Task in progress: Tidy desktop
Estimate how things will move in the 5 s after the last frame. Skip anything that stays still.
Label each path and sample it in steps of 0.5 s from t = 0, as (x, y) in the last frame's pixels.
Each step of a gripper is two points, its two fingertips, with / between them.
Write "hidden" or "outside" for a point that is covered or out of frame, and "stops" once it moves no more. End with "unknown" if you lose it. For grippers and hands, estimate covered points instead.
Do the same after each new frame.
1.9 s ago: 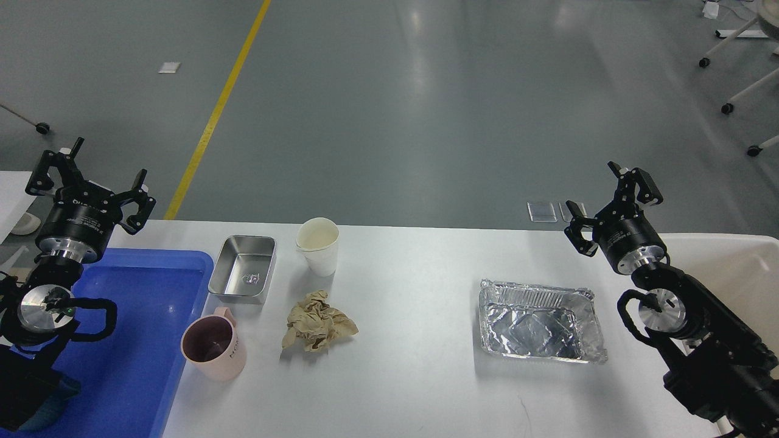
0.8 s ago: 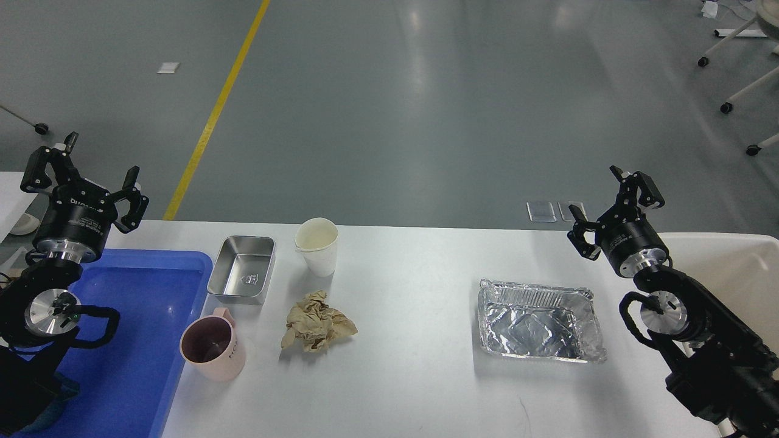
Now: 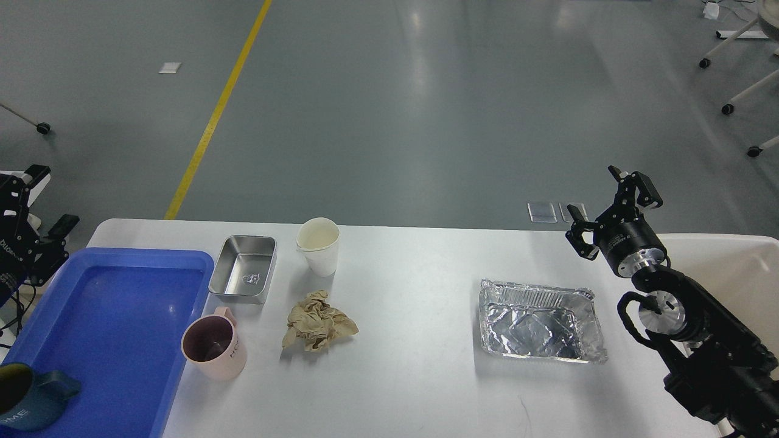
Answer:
robot's left gripper: (44, 177)/(68, 222) (35, 196)/(22, 235) (53, 278)/(13, 308) (27, 283)/outside (1, 232)/outside (2, 198)/outside (22, 183)/outside (89, 223)/(37, 230) (158, 289)/(112, 293) (207, 324)/(169, 326) (201, 340)/(177, 341)
robot's right gripper: (609, 164)/(572, 200) (608, 166)/(571, 201) (605, 169)/(568, 205) (602, 170)/(565, 205) (597, 172)/(560, 207) stops

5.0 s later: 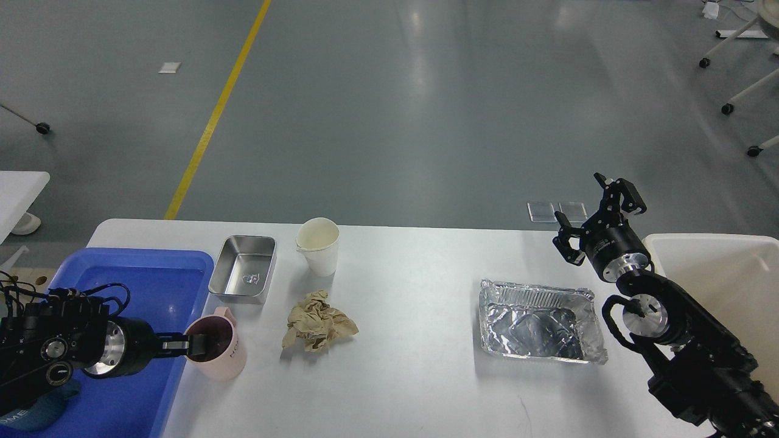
pink HOME mug: (215, 346) (221, 358) (214, 354) (140, 308) (90, 258) (80, 304) (77, 356) (97, 379) (100, 391) (96, 392) (97, 385)
robot's left gripper: (200, 341)/(177, 341) (199, 354)/(197, 354) (196, 354)/(196, 354) (117, 312)/(117, 312) (49, 249)/(49, 249) (48, 312)/(48, 312) (48, 367)/(48, 367) (74, 389)/(69, 391) (79, 400)/(68, 404) (72, 398)/(48, 408) (85, 387)/(49, 403)

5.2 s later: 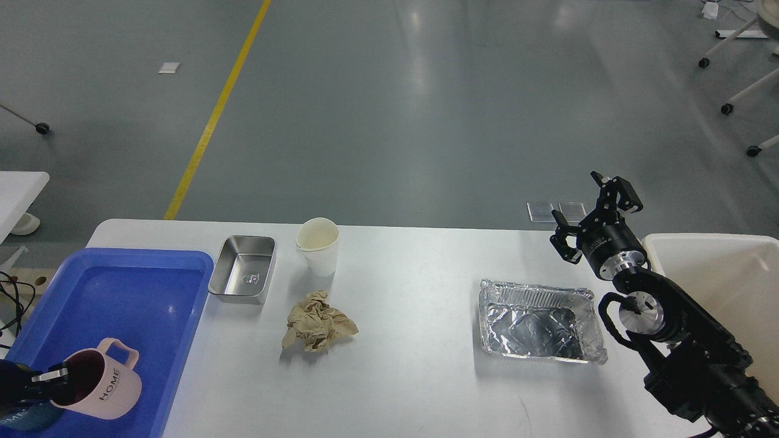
robot's left gripper: (77, 387)/(60, 395) (74, 394)/(56, 401) (71, 369)/(25, 390) (82, 339)/(36, 360) (28, 238)/outside outside (16, 135)/outside (145, 201)/(110, 220) (191, 225)/(160, 242) (220, 249)/(193, 264) (220, 263)/(201, 273)

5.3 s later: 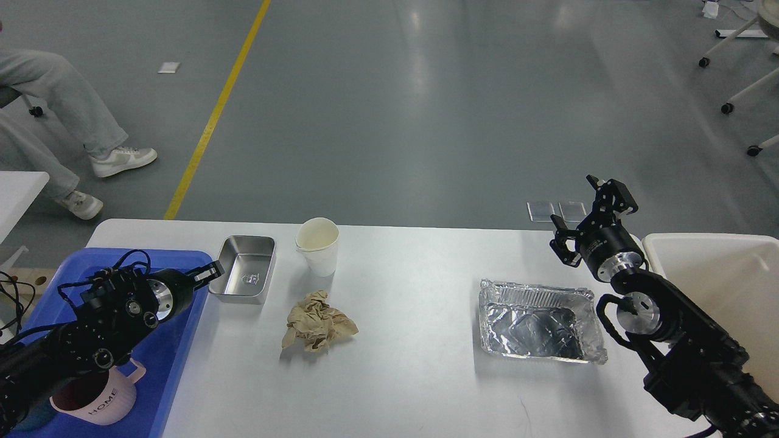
small steel container: (243, 268) (246, 268) (247, 263) (225, 236) (173, 176) (139, 182) (105, 232) (91, 289) (110, 294) (118, 288) (128, 295)
robot's left gripper: (215, 267)/(200, 274) (217, 275)/(207, 280) (220, 279)/(220, 279) (201, 259)/(201, 259) (131, 184)/(131, 185) (87, 166)/(86, 167) (52, 269)/(51, 269) (63, 315)/(62, 316) (88, 319)/(81, 324) (100, 307)/(81, 323) (94, 314)/(94, 314)

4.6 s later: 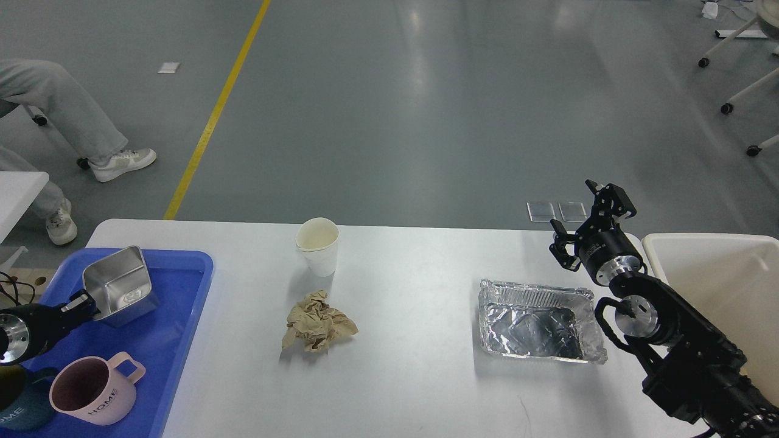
small steel container: (119, 286) (131, 298) stops
robot's left gripper: (103, 300)/(78, 321) (102, 316)/(101, 317) (111, 289)/(88, 307) (79, 218)/(55, 257) (65, 176)/(54, 222) outside/(38, 146) outside/(31, 115) outside/(16, 114) outside/(24, 133) outside/(44, 142) outside/(46, 152)
robot's right gripper: (586, 178)/(554, 214) (586, 177)/(554, 213) (586, 177)/(555, 213) (586, 177)/(554, 213) (585, 171)/(553, 207) (588, 143)/(565, 185) (583, 158)/(597, 190) (666, 210)/(703, 222) (702, 195)/(743, 206) (629, 236)/(670, 238) (576, 291)/(614, 286)

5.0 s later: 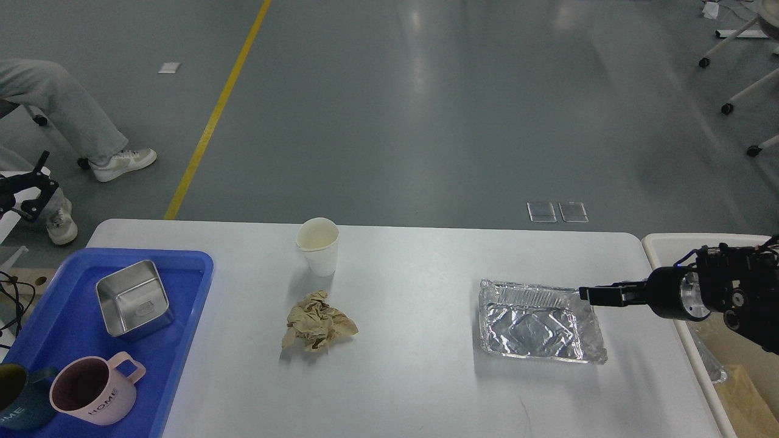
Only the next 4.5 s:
aluminium foil tray: (540, 321) (540, 321) (540, 321) (534, 323) (543, 332) (533, 277) (522, 203) (511, 133) (471, 213) (457, 297)
robot's left gripper: outside/(46, 151) outside/(46, 151) outside/(52, 153) outside/(51, 153) outside/(50, 154) outside/(49, 160) outside/(42, 164) outside/(42, 171) stops
robot's right gripper: (577, 291)/(615, 285) (565, 319)/(603, 309) (556, 327)/(588, 318) (562, 318)/(563, 318) (577, 323)/(577, 323) (558, 280)/(558, 280) (550, 182)/(550, 182) (538, 145)/(538, 145) (500, 225)/(500, 225) (493, 297)/(493, 297)

